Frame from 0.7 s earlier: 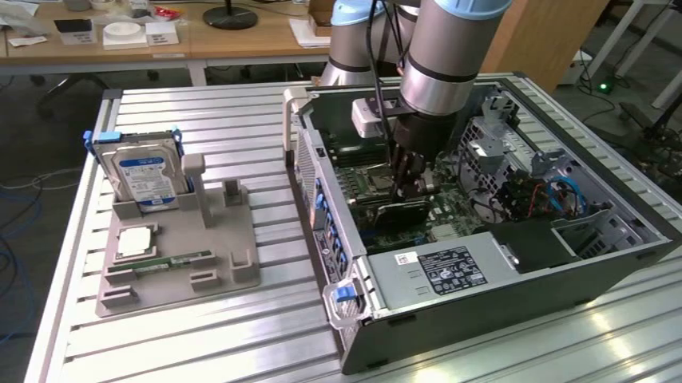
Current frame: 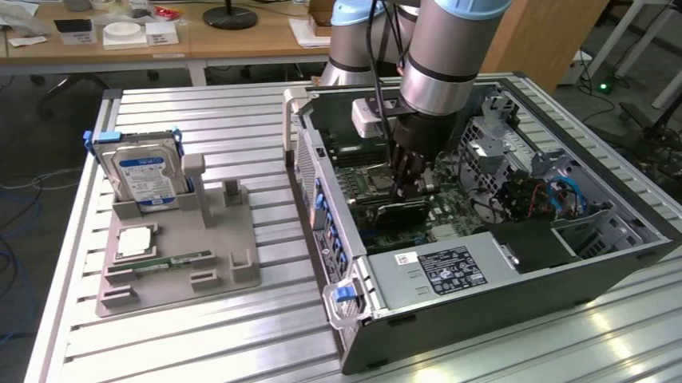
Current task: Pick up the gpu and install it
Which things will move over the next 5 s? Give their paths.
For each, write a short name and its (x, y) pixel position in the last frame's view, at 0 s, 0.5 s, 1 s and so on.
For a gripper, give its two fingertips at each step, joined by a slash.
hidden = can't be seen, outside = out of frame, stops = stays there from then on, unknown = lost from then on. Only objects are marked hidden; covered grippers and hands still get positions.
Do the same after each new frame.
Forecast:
gripper: (396, 200)/(396, 200) (396, 200)/(396, 200) (396, 200)/(396, 200) (389, 201)/(390, 201) (387, 201)/(387, 201) (385, 200)/(385, 201) (383, 203)/(383, 204) (381, 205)/(381, 205) (381, 204)/(381, 204) (383, 198)/(383, 198) (380, 198)/(380, 199)

